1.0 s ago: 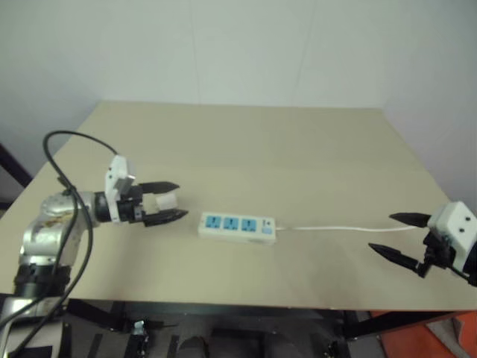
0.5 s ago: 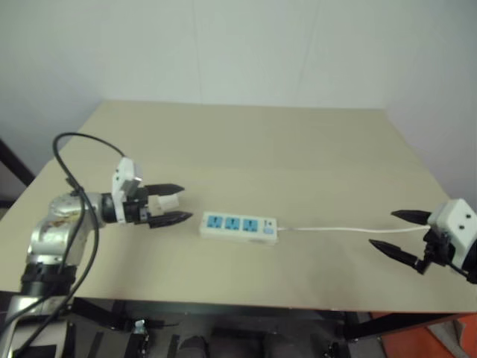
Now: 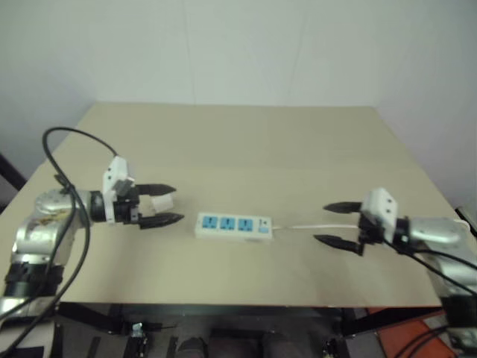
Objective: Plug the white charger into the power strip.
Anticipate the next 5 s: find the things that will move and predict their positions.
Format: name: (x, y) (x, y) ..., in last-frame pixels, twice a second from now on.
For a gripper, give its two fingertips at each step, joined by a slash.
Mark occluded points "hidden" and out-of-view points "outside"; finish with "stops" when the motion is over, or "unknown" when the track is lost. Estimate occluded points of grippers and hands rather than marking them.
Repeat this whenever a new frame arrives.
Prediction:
white charger: (163, 203) (163, 203) (163, 203) (163, 203) (163, 203) (161, 203) (157, 204) (157, 204) (157, 204) (164, 200) (196, 181)
left gripper: (177, 189)/(185, 216) (174, 195)/(183, 222) (176, 198)/(185, 226) (176, 200)/(185, 227) (174, 192)/(183, 220) (165, 157)/(175, 187) (145, 179)/(169, 198) (143, 197)/(167, 210) (148, 205)/(171, 217) (160, 199)/(180, 210) (201, 174)/(210, 182)
right gripper: (323, 208)/(313, 236) (265, 213)/(262, 241) (260, 212)/(257, 238) (262, 217)/(259, 245) (262, 219)/(256, 245) stops

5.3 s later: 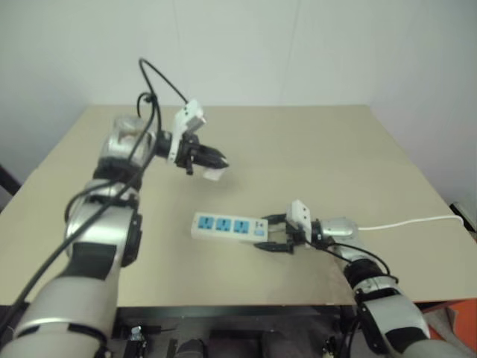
white charger: (215, 169) (225, 192) (237, 212) (242, 219) (247, 222) (247, 224) (246, 227) (244, 231) (244, 232) (246, 231) (250, 230)
left gripper: (226, 158)/(229, 165) (235, 180)/(237, 188) (247, 199)/(247, 208) (252, 206)/(251, 215) (256, 211)/(256, 219) (257, 213)/(256, 221) (256, 217)/(255, 226) (252, 220)/(251, 233) (246, 222)/(244, 245) (219, 210)/(219, 236) (178, 189)/(180, 213)
right gripper: (260, 219)/(253, 245) (262, 219)/(256, 244) (263, 219)/(257, 244) (264, 219)/(258, 244) (264, 219)/(257, 245) (264, 221)/(258, 247) (264, 222)/(258, 249) (263, 224)/(257, 250) (263, 226)/(257, 252) (269, 227)/(264, 253) (281, 227)/(277, 254)

